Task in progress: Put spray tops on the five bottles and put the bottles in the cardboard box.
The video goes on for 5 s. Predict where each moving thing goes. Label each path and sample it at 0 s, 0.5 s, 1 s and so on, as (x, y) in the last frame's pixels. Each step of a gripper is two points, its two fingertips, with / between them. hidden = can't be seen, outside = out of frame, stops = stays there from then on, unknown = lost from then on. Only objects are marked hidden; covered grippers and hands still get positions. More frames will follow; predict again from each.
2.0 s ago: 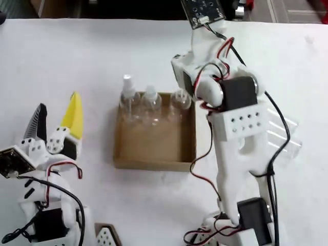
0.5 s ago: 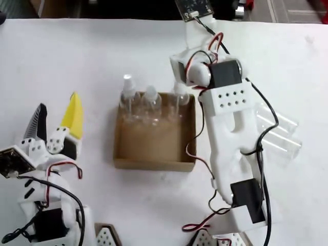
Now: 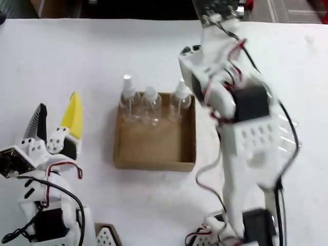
clear plastic bottle: (278, 142) (278, 142) (278, 142) (278, 142) (278, 142) (280, 142) (280, 142) (273, 126) hidden hidden hidden
left gripper: (42, 104)/(76, 92) (44, 104)/(77, 92) (45, 104)/(77, 92) (45, 104)/(77, 92) (45, 104)/(78, 93) (46, 104)/(78, 93) (46, 104)/(78, 93) (46, 104)/(78, 93) (46, 104)/(78, 93) (50, 108)/(84, 100) (61, 117)/(98, 116)
right gripper: (184, 50)/(199, 47) (274, 85)/(292, 86) (269, 115)/(284, 108) (254, 127)/(272, 115) (248, 135)/(267, 120) (251, 136)/(265, 124) (253, 135)/(263, 124) (249, 119)/(260, 109) (240, 101)/(252, 92) (219, 88)/(233, 80) (180, 75)/(197, 67)

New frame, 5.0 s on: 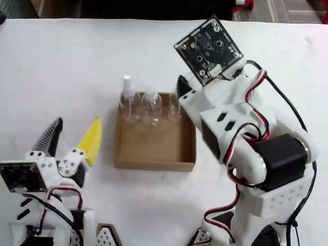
clear plastic bottle: hidden (150, 82) (120, 99) (101, 125) (117, 114) (129, 106) hidden (140, 125) (139, 132) (140, 133) (141, 135)
left gripper: (61, 117)/(98, 116) (60, 136)/(117, 147) (77, 127)/(131, 143) (75, 118)/(123, 134) (72, 118)/(123, 131) (63, 121)/(118, 129) (31, 129)/(88, 125) (9, 117)/(59, 97) (25, 113)/(73, 97) stops
right gripper: (180, 75)/(197, 67) (119, 63)/(135, 51) (91, 78)/(107, 70) (72, 110)/(86, 98) (90, 97)/(104, 87) (107, 89)/(121, 80) (120, 100)/(133, 93) (126, 115)/(139, 108) (125, 123)/(137, 116) (126, 124)/(139, 118) (129, 123)/(143, 117)

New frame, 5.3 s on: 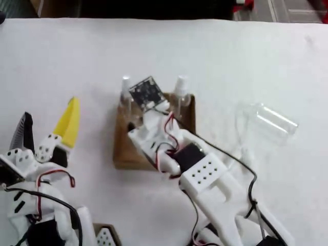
white spray top with tube: (234, 153) (234, 153) (234, 153) (234, 153) (234, 153) (234, 153) (234, 153) (233, 153) (228, 157) (221, 164) (224, 164)
left gripper: (27, 112)/(75, 97) (27, 112)/(75, 97) (27, 112)/(75, 97) (25, 113)/(62, 97) (24, 113)/(53, 95) (25, 111)/(54, 94) (25, 110)/(53, 93) (25, 109)/(53, 93) (25, 109)/(53, 93) (25, 109)/(53, 93) (27, 108)/(56, 93)
right gripper: (130, 124)/(145, 116) (132, 115)/(149, 106) (134, 106)/(154, 96) (202, 105)/(222, 99) (256, 121)/(273, 114) (261, 155)/(273, 138) (245, 161)/(253, 140) (231, 165)/(236, 144) (229, 167)/(233, 150) (227, 165)/(230, 152) (219, 166)/(221, 149)

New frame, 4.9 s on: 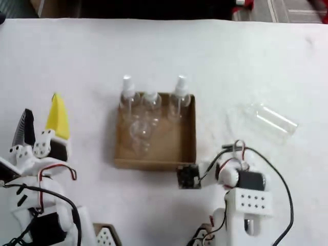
white spray top with tube: (224, 164) hidden hidden hidden (225, 114) (180, 96) (132, 80) (119, 95) (106, 110) (117, 105) (134, 94)
left gripper: (27, 108)/(56, 93) (27, 108)/(56, 93) (27, 108)/(56, 93) (27, 108)/(56, 93) (28, 110)/(57, 94) (52, 119)/(91, 118) (75, 127)/(124, 139) (77, 122)/(120, 131) (80, 117)/(116, 123) (68, 113)/(101, 115) (52, 110)/(83, 107)
right gripper: (220, 165)/(223, 147) (214, 172)/(211, 154) (216, 171)/(215, 161) (218, 163)/(220, 153) (216, 121)/(228, 111) (168, 91)/(184, 83) (118, 76)/(136, 67) (105, 93)/(123, 83) (91, 111)/(110, 98) (104, 106)/(122, 94) (122, 95)/(140, 86)

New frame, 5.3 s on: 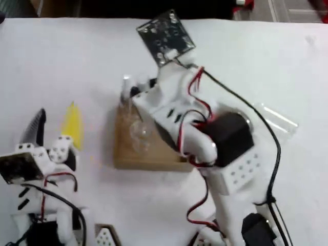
white spray top with tube: (143, 88) (138, 86) (133, 86) (131, 90) (132, 96) (134, 102) (137, 109) (140, 115) (140, 123) (137, 129) (137, 129)
right gripper: (133, 88)/(151, 80) (128, 87)/(145, 79) (124, 88)/(140, 80) (121, 92)/(137, 84) (122, 97)/(139, 90) (124, 103)/(141, 96) (128, 109)/(144, 103) (132, 116)/(147, 109) (137, 112)/(158, 102) (153, 104)/(180, 89) (202, 105)/(225, 92)

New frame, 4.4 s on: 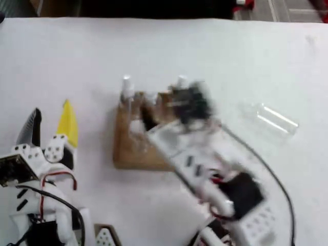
clear plastic bottle: (273, 121) (273, 121) (273, 121) (273, 123) (272, 127) (272, 130) (276, 127) hidden hidden hidden (186, 117)
left gripper: (37, 108)/(67, 99) (37, 108)/(67, 99) (37, 108)/(67, 99) (37, 108)/(67, 99) (40, 107)/(69, 98) (44, 105)/(72, 97) (44, 105)/(72, 97) (44, 105)/(72, 97) (52, 111)/(85, 106) (63, 119)/(103, 119) (77, 125)/(125, 137)
right gripper: (143, 104)/(171, 88) (192, 105)/(216, 91) (241, 105)/(260, 94) (244, 111)/(263, 98) (247, 116)/(263, 104) (247, 121)/(260, 109) (251, 117)/(262, 106) (270, 91)/(281, 83) (253, 73)/(268, 66) (217, 69)/(236, 62) (170, 78)/(187, 70)

